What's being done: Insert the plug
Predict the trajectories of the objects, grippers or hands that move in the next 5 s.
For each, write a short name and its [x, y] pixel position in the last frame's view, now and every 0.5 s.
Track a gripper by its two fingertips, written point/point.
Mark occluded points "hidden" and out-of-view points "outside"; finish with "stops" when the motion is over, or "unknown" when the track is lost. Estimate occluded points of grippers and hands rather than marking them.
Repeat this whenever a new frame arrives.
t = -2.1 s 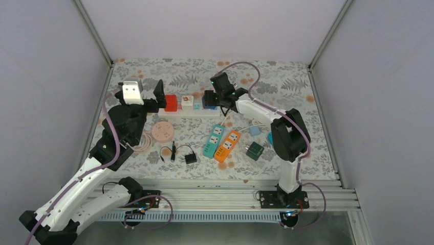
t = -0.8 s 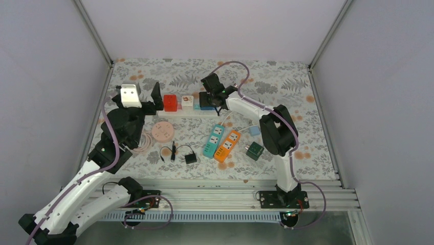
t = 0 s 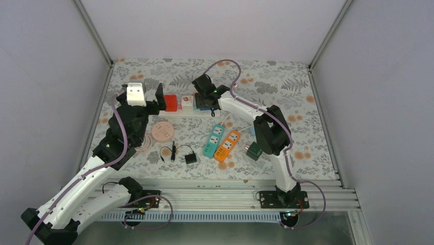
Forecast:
white power strip: [189, 110] [191, 110] [191, 110] [191, 110] [191, 110] [191, 111] [192, 110] [193, 105] stops
white cube adapter with print: [187, 102] [189, 102] [189, 102] [189, 102] [189, 102] [189, 103] [189, 102] [191, 97] stops
robot's left gripper: [133, 84]/[161, 84] [133, 84]/[161, 85] [134, 84]/[161, 84] [134, 84]/[161, 84] [135, 84]/[162, 85] [134, 85]/[161, 85] [135, 84]/[162, 84] [137, 83]/[164, 84] [143, 83]/[169, 85] [152, 82]/[177, 87] [155, 83]/[180, 88]
robot's right gripper: [201, 100]/[213, 99] [202, 99]/[215, 99] [203, 100]/[216, 101] [203, 101]/[216, 101] [203, 102]/[215, 101] [203, 104]/[215, 103] [203, 100]/[215, 99] [205, 94]/[217, 94] [207, 94]/[226, 95] [242, 110]/[264, 115] [250, 146]/[268, 154]

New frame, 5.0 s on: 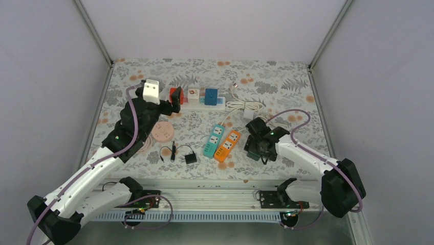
dark green cube adapter: [254, 151] [240, 132] [226, 114] [213, 95] [202, 92] [196, 91] stops
robot's left gripper: [155, 83]/[180, 88] [157, 83]/[181, 88] [172, 88]/[193, 91] [181, 85]/[195, 85] [188, 86]/[200, 86] [191, 92]/[202, 94] [189, 87]/[198, 92] [195, 83]/[203, 96] [195, 85]/[202, 100] [196, 88]/[202, 103] [185, 81]/[199, 103]
robot's right gripper: [249, 147]/[268, 154] [247, 143]/[260, 147] [226, 111]/[238, 112] [210, 98]/[220, 92] [200, 98]/[206, 85] [194, 101]/[198, 87] [194, 100]/[204, 83] [203, 80]/[219, 71] [196, 92]/[210, 89] [195, 94]/[203, 94] [197, 92]/[205, 92]

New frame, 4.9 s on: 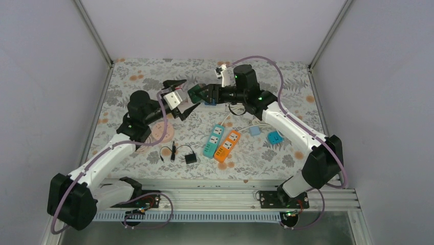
dark green cube adapter: [197, 93] [194, 100] [185, 109] [162, 117] [160, 120] [159, 121] [159, 122] [166, 123] [170, 122] [170, 120] [170, 118]
round pink socket: [163, 131] [163, 131] [163, 131] [163, 131] [163, 131] [163, 131] [163, 132] [172, 132] [177, 131] [177, 129] [176, 127]
coiled pink cable: [140, 141] [140, 141] [140, 141] [140, 141] [140, 141] [140, 141] [140, 141] [149, 142] [154, 142] stops
robot's left gripper: [186, 81]/[200, 103] [134, 76]/[163, 88] [115, 95]/[142, 98] [102, 103]/[129, 101] [96, 106]/[123, 102] stops
robot's right gripper: [197, 92]/[205, 92] [197, 96]/[206, 94] [182, 114]/[192, 108] [157, 119]/[166, 111] [156, 123]/[165, 115] [154, 125]/[163, 117] [155, 126]/[163, 118] [163, 126]/[172, 118] [167, 125]/[176, 117] stops

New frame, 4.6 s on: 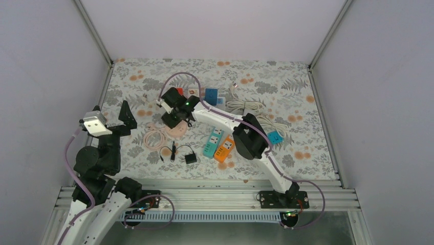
small white charger plug: [248, 114] hidden hidden hidden hidden hidden hidden hidden hidden [229, 106] [219, 104]
robot's left gripper: [98, 106]/[125, 101] [98, 106]/[126, 101] [101, 104]/[128, 98] [105, 103]/[132, 99] [128, 103]/[152, 102] [133, 105]/[156, 105] [134, 107]/[157, 106] [137, 107]/[159, 106] [147, 107]/[165, 108] [175, 108]/[191, 111] [203, 105]/[215, 113]
robot's right gripper: [168, 123]/[176, 115] [168, 123]/[176, 114] [168, 123]/[179, 112] [164, 109]/[179, 95] [212, 111]/[232, 107] [249, 111]/[263, 115] [242, 111]/[255, 113] [243, 113]/[253, 115] [239, 103]/[249, 105] [227, 106]/[234, 108] [218, 103]/[221, 103]

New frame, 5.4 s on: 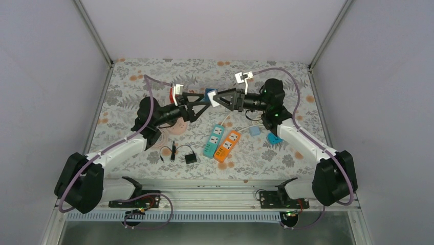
robot's left gripper: [204, 96]/[210, 104] [211, 99]/[211, 103] [213, 97]/[213, 100] [211, 95]/[214, 100] [211, 88]/[218, 98] [212, 89]/[217, 100] [211, 91]/[217, 102] [204, 83]/[216, 101] [150, 72]/[177, 79] [114, 84]/[143, 83] [115, 87]/[145, 85]
robot's right gripper: [214, 98]/[215, 96] [210, 94]/[211, 91] [210, 94]/[210, 91] [210, 90]/[215, 86] [212, 86]/[225, 82] [211, 92]/[223, 89] [211, 94]/[220, 92] [214, 93]/[220, 92] [201, 98]/[205, 96] [183, 119]/[187, 115] [181, 123]/[184, 118]

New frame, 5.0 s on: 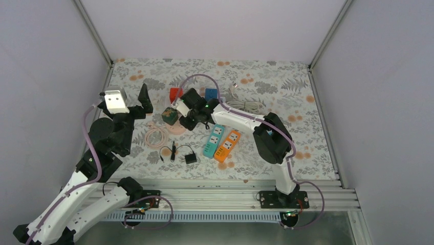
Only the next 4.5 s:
robot's left gripper: [116, 87]/[145, 85] [117, 86]/[147, 85] [120, 86]/[149, 85] [120, 87]/[150, 85] [122, 86]/[151, 85] [122, 86]/[151, 85] [124, 86]/[153, 85] stops

